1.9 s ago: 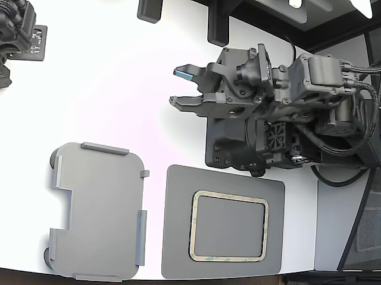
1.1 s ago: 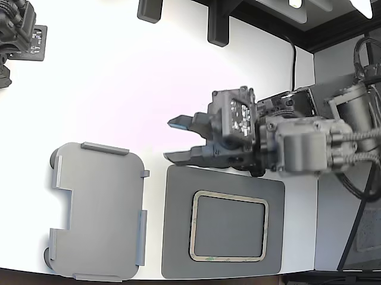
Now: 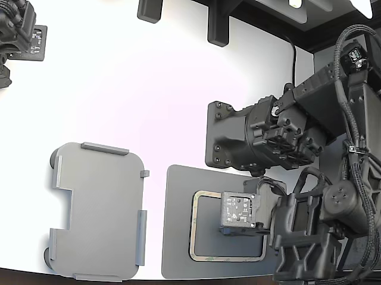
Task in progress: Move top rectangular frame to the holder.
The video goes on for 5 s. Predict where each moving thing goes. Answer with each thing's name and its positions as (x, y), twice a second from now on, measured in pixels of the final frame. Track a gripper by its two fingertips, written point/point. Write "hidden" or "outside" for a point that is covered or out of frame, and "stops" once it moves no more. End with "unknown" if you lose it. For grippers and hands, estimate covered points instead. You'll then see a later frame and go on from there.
beige rectangular frame: (229, 227) (229, 227) (229, 227) (229, 227) (229, 227) (230, 229) (229, 234) (212, 250) (172, 256) (121, 217) (101, 214)
right gripper: (223, 216)/(220, 230) (220, 198)/(217, 211) (215, 194)/(214, 207) (215, 192)/(213, 204) (214, 192)/(213, 204) (216, 195)/(215, 202) (217, 200)/(216, 203) (209, 210)/(207, 214) (190, 214)/(188, 218) (152, 186)/(150, 189) (136, 189)/(133, 191)

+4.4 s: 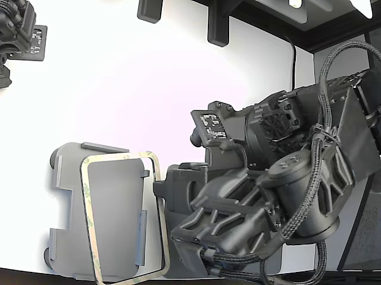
beige rectangular frame: (126, 217) (101, 214) (102, 213) (102, 213) (103, 213) (103, 213) (103, 213) (99, 212) stops
right gripper: (157, 186)/(154, 188) (136, 189)/(133, 191) (136, 188)/(133, 190) (136, 189)/(134, 191) (137, 189)/(134, 192) (137, 190)/(135, 192) (137, 190)/(135, 192) (127, 181)/(123, 190) (136, 191)/(128, 194) (168, 113)/(154, 133) (172, 94)/(162, 117)

